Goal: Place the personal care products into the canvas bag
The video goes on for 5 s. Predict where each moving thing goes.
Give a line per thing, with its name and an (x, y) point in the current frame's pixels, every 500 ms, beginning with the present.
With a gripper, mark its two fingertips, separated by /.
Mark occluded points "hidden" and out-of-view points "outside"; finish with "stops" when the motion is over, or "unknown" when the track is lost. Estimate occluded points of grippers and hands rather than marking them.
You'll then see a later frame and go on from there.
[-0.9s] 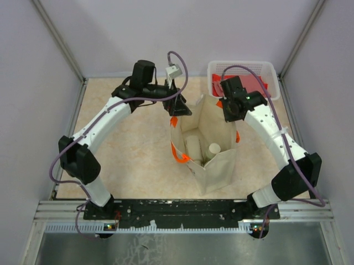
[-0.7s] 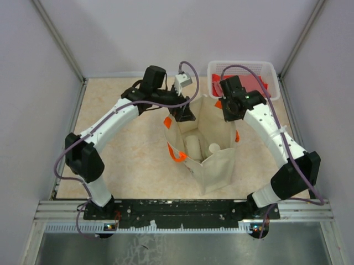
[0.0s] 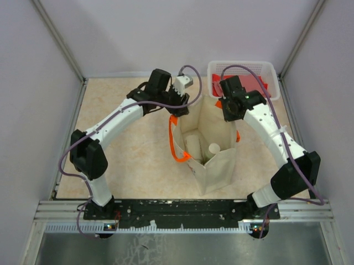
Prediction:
canvas bag with orange handles: (205, 144) (203, 143) (190, 148) (177, 152) (178, 154) stops
clear bottle with white cap: hidden hidden (203, 107) (202, 111) (202, 111) (202, 111) (202, 110) (207, 114) (197, 91) (198, 111) (190, 132)
large cream bottle: (193, 149) (192, 149) (177, 157) (166, 164) stops
green bottle with cream cap: (212, 152) (212, 153) (199, 156) (188, 158) stops
pale bottle with cream cap: hidden hidden (205, 168) (197, 169) stops
robot's left gripper: (183, 107)/(189, 113) (185, 111)/(186, 113) (162, 128)/(164, 129) (142, 140)/(144, 140) (137, 137)/(155, 144) (140, 135)/(159, 142) (143, 134)/(161, 141) (145, 133)/(163, 141) (147, 131)/(164, 139) (147, 125)/(165, 133) (147, 123)/(165, 131)
robot's right gripper: (231, 118)/(231, 118) (223, 118)/(235, 116) (212, 96)/(229, 93) (203, 100)/(219, 96) (197, 103)/(214, 99) (197, 108)/(210, 104) (197, 107)/(210, 104) (202, 109)/(215, 105) (197, 84)/(211, 80) (196, 101)/(209, 95) (185, 126)/(197, 117)

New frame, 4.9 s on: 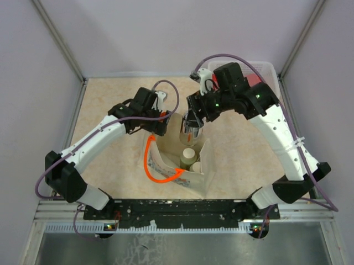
clear bottle with white cap: (191, 130) (188, 140) (188, 143) (181, 138) (168, 136) (164, 138) (166, 146) (168, 150) (165, 150) stops
robot's left gripper: (147, 123)/(164, 131) (147, 120)/(165, 128) (146, 121)/(163, 129) (139, 121)/(157, 129) (131, 123)/(150, 130) (126, 125)/(146, 131) (125, 123)/(145, 130) (125, 123)/(145, 129) (130, 118)/(150, 124) (135, 103)/(155, 108) (124, 87)/(145, 86)
robot's right gripper: (186, 124)/(198, 116) (183, 141)/(194, 131) (182, 137)/(194, 128) (176, 134)/(188, 124) (163, 128)/(173, 119) (158, 135)/(166, 125) (160, 141)/(169, 130) (160, 148)/(168, 136) (162, 150)/(174, 135) (167, 126)/(183, 110) (206, 87)/(228, 82)

